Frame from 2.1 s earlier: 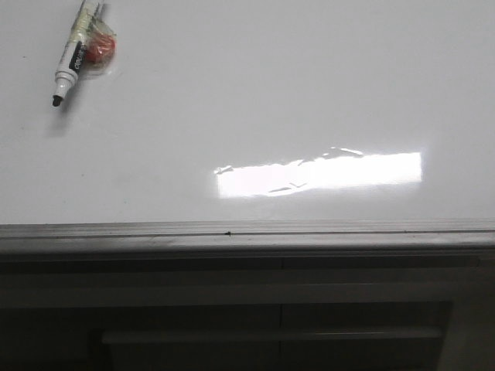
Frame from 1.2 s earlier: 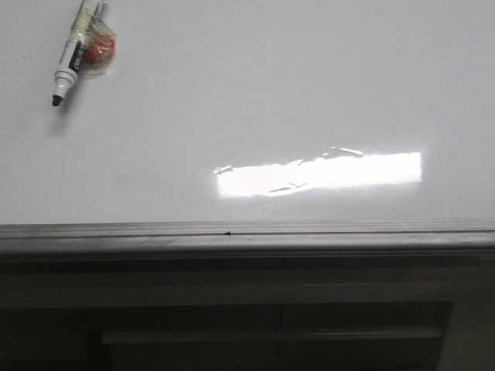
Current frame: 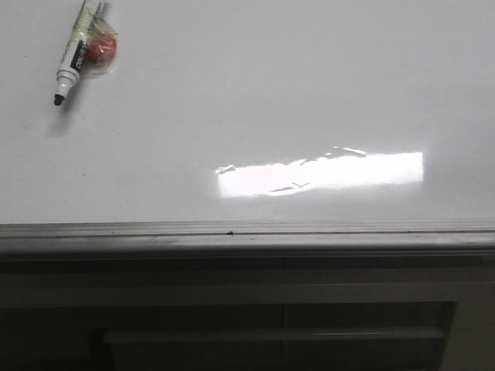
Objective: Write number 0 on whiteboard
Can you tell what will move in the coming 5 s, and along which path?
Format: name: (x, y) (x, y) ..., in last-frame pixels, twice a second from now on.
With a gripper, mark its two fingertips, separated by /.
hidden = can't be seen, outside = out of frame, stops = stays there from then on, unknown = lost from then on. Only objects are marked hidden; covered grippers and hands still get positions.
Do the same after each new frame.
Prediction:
white marker with taped red magnet: (81, 44) (82, 44) (83, 43) (93, 28) (86, 4) (73, 16) (67, 17) (50, 19) (130, 18) (365, 22) (411, 15)
left gripper: outside outside (104, 96)/(74, 102) (70, 88)/(47, 98) (26, 65)/(4, 81) outside outside outside outside outside outside

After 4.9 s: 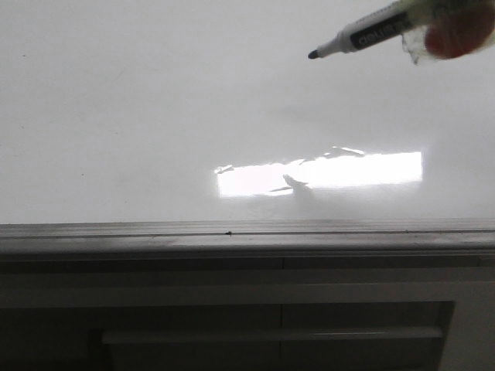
white marker with taped red magnet: (425, 15) (336, 14) (297, 33) (291, 65) (285, 97) (340, 90) (364, 77) (358, 13) (316, 28) (268, 39) hidden
right gripper: outside outside outside outside (254, 78)/(282, 81) (310, 74)/(336, 77) (338, 59)/(364, 62) (341, 2)/(364, 2) (299, 9)/(322, 12) (247, 18)/(272, 21) outside

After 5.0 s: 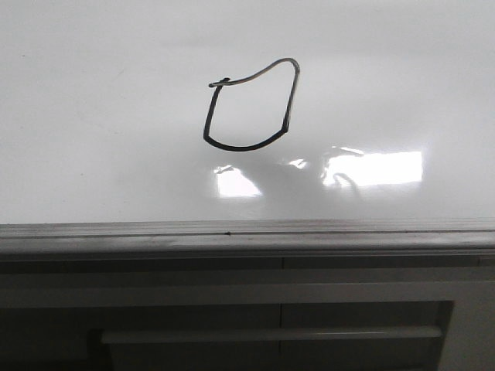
white marker with taped red magnet: hidden hidden hidden hidden hidden hidden (98, 15) (125, 51) (144, 77) (139, 80) (139, 80)
left gripper: outside outside outside outside outside (34, 19)/(25, 25) (134, 92)/(114, 103) (162, 105)/(136, 117) (180, 84)/(118, 109) (184, 67)/(99, 100) outside

